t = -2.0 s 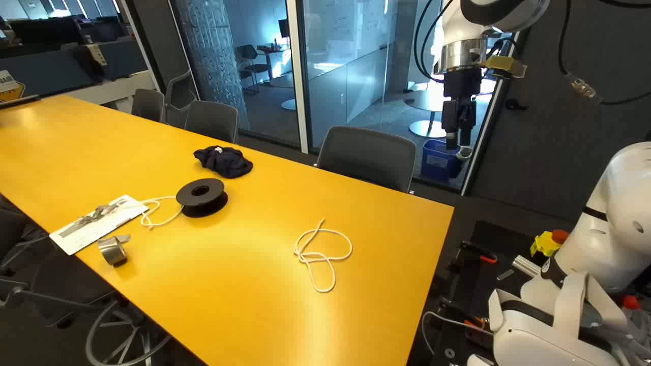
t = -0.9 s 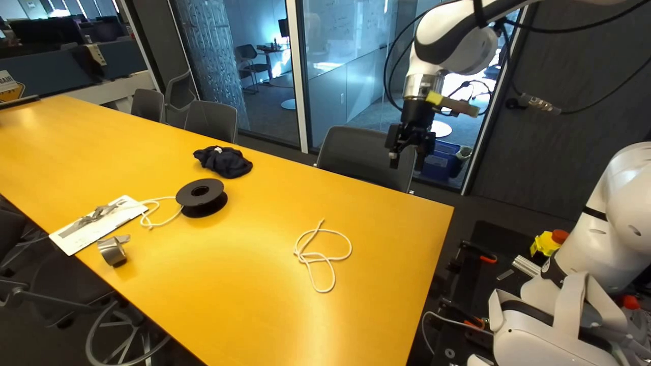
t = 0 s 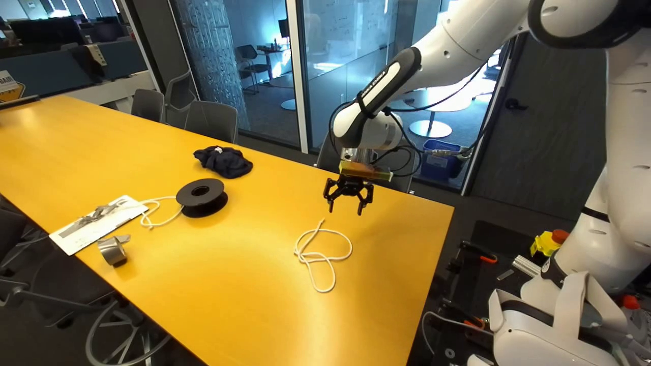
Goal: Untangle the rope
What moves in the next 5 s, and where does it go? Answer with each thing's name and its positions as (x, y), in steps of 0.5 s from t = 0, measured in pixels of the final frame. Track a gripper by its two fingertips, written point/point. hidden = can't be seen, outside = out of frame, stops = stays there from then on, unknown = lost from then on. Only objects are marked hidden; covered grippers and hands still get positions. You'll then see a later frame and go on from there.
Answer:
gripper: (359, 214)/(332, 212) (346, 224)/(321, 224) (338, 230)/(313, 230) (335, 231)/(312, 230) (334, 234)/(311, 233) (331, 234)/(309, 233) (332, 235)/(309, 234) (331, 235)/(309, 234) (331, 236)/(309, 234) (329, 237)/(313, 236) (321, 236)/(317, 235)

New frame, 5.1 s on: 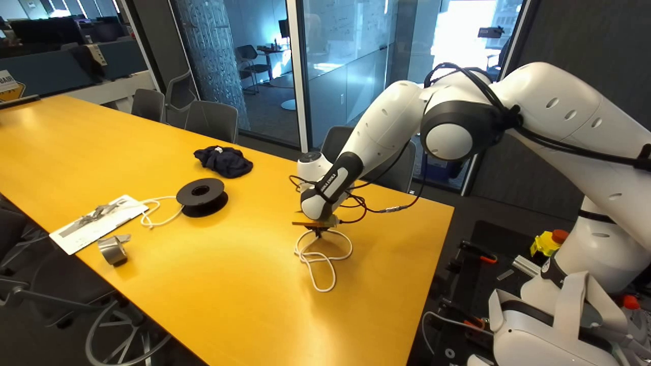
gripper: (320, 236)/(318, 235) (320, 235)/(319, 235) (307, 231)/(306, 232) (290, 250)/(289, 250) (283, 275)/(281, 276) (294, 273)/(280, 283) (313, 268)/(296, 287) (331, 264)/(323, 284) (337, 273)/(336, 294) (328, 279)/(331, 302) (327, 277)/(330, 301)

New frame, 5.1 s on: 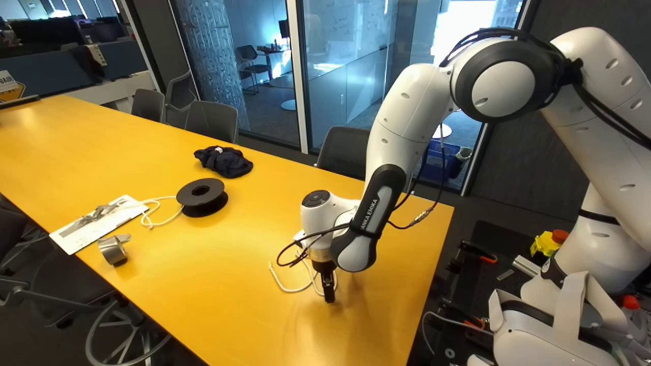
gripper: (327, 277)/(331, 301) (328, 278)/(332, 303) (327, 282)/(332, 306) (328, 281)/(332, 306) (327, 286)/(329, 300) (327, 291)/(327, 292) (326, 290)/(326, 291) (314, 278)/(314, 279) (304, 263)/(304, 264) stops

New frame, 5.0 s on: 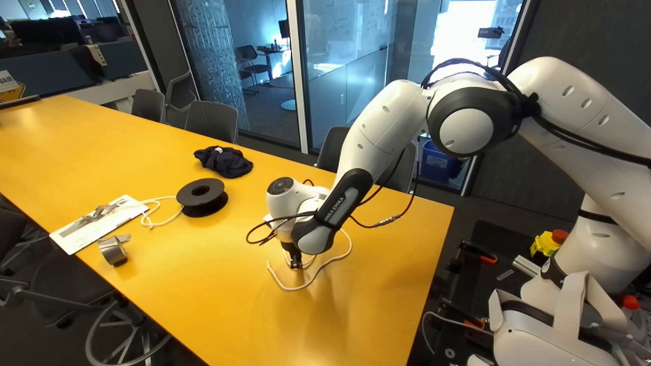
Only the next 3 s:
gripper: (299, 265)/(299, 266) (303, 255)/(303, 267) (322, 220)/(320, 240) (355, 189)/(347, 207) (386, 173)/(376, 190) (404, 163)/(391, 177) (426, 161)/(413, 173)

